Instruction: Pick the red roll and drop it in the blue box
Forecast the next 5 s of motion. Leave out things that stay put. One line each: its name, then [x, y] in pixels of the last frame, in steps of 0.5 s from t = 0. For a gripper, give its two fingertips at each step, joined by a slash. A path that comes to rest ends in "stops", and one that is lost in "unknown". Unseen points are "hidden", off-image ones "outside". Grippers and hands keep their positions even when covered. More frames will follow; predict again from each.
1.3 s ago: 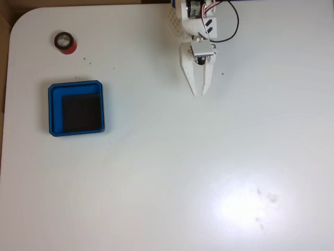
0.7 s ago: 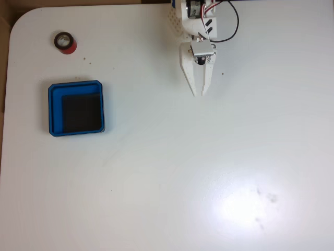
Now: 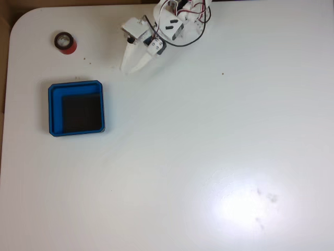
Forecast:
gripper: [122, 69]/[122, 69] [97, 38]/[97, 38] [89, 11]/[89, 11] [84, 15]/[84, 15] [52, 16]/[52, 16] [37, 21]/[37, 21] [37, 28]/[34, 32] [57, 34]/[51, 42] [66, 38]/[60, 46] [63, 39]/[57, 47] [64, 42]/[59, 50]

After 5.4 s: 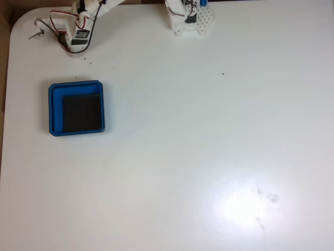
red tape roll: [68, 42] [65, 38] [62, 34] [58, 30] [59, 26] [70, 67] [75, 90] [81, 103] [90, 110] stops
gripper: [67, 44]/[61, 51] [67, 44]/[61, 51] [67, 44]/[67, 44] [59, 34]/[59, 34] [55, 29]/[55, 29] [81, 79]/[81, 79] [76, 98]/[76, 99] [81, 103]/[81, 103] [79, 101]/[79, 104] [71, 89]/[71, 92] [91, 68]/[92, 71]

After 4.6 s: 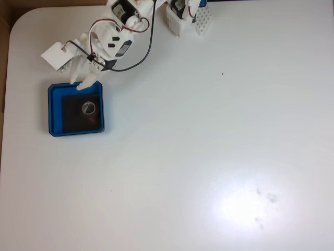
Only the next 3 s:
gripper: [74, 84]/[74, 87] [94, 65]/[95, 67] [105, 57]/[107, 59] [124, 70]/[125, 72] [163, 92]/[166, 92] [193, 96]/[197, 95] [194, 95]/[194, 95]

